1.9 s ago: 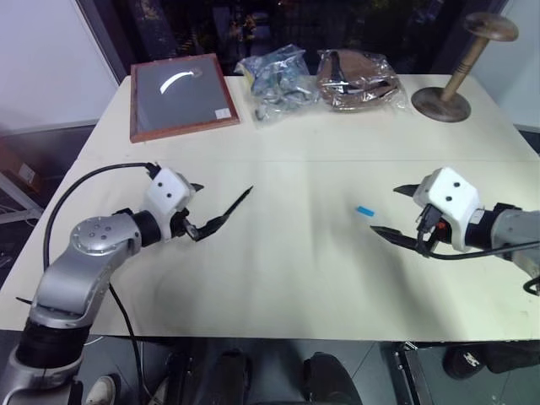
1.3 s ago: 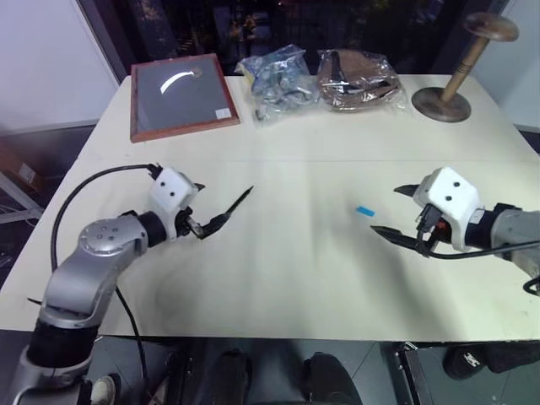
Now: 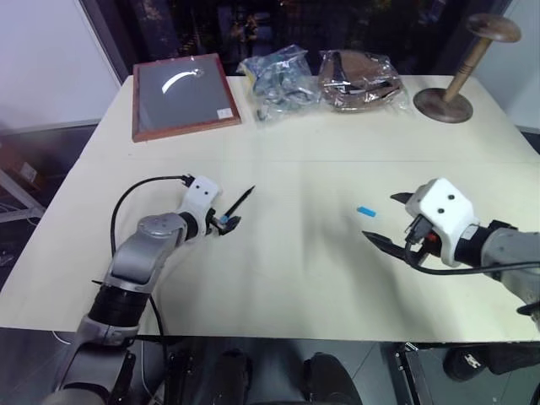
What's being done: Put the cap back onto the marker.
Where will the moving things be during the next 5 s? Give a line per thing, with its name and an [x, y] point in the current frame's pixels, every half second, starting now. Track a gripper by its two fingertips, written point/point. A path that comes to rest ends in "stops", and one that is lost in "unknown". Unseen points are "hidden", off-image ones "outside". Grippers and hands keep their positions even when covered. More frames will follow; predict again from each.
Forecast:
black marker: [237, 204] [240, 205] [236, 204] [250, 191] [245, 191] [241, 187] [242, 188] [265, 204] [276, 212] [281, 213] [286, 214]
blue marker cap: [365, 211] [365, 211] [365, 211] [365, 211] [365, 211] [365, 211] [363, 212] [347, 205] [336, 206] [331, 209] [327, 211]
left gripper: [215, 195]/[241, 217] [233, 208]/[238, 212] [229, 207]/[234, 211] [240, 193]/[245, 199] [236, 192]/[240, 199] [233, 190]/[237, 196] [235, 191]/[239, 196] [255, 204]/[258, 211] [265, 210]/[266, 217] [269, 211]/[270, 218] [273, 211]/[274, 218]
right gripper: [390, 197]/[361, 231] [390, 195]/[362, 230] [389, 187]/[361, 220] [377, 192]/[354, 217] [375, 195]/[354, 219] [373, 198]/[355, 219] [365, 208]/[358, 217] [344, 201]/[341, 208] [332, 203]/[330, 209] [327, 205]/[325, 212] [323, 208]/[321, 215]

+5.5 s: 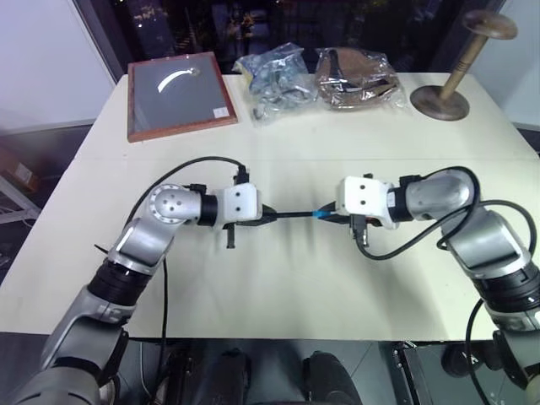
black marker: [291, 214] [292, 212] [289, 209] [288, 212] [288, 209] [285, 209] [284, 207] [283, 204] [283, 207] [283, 217] [262, 206]
blue marker cap: [322, 213] [322, 212] [318, 207] [316, 212] [316, 209] [313, 208] [311, 206] [310, 203] [310, 206] [310, 215] [283, 196]
left gripper: [277, 212]/[278, 219] [278, 210]/[278, 216] [274, 208]/[276, 214] [275, 210]/[275, 216] [276, 207]/[276, 213] [272, 207]/[273, 214] [271, 205]/[272, 211] [270, 201]/[270, 207] [270, 204]/[270, 210] [271, 214]/[271, 221] [247, 209]/[251, 216]
right gripper: [319, 210]/[317, 218] [318, 209]/[317, 217] [315, 204]/[314, 212] [313, 208]/[312, 216] [313, 205]/[311, 213] [310, 203]/[309, 212] [309, 201]/[307, 210] [308, 199]/[306, 208] [302, 199]/[301, 215] [289, 200]/[291, 234] [305, 187]/[298, 229]

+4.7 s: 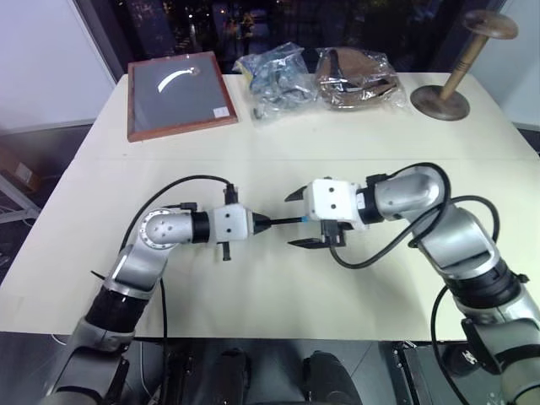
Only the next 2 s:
black marker: [283, 221] [238, 212] [189, 228] [184, 237] [184, 237]
blue marker cap: [310, 219] [256, 198] [199, 206] [193, 214] [193, 214]
left gripper: [271, 219]/[272, 225] [226, 218]/[231, 223] [180, 236]/[194, 239] [159, 241]/[202, 249] [145, 235]/[195, 240]
right gripper: [283, 200]/[287, 242] [312, 197]/[302, 236] [327, 216]/[310, 251] [327, 217]/[312, 254] [330, 223]/[320, 262]

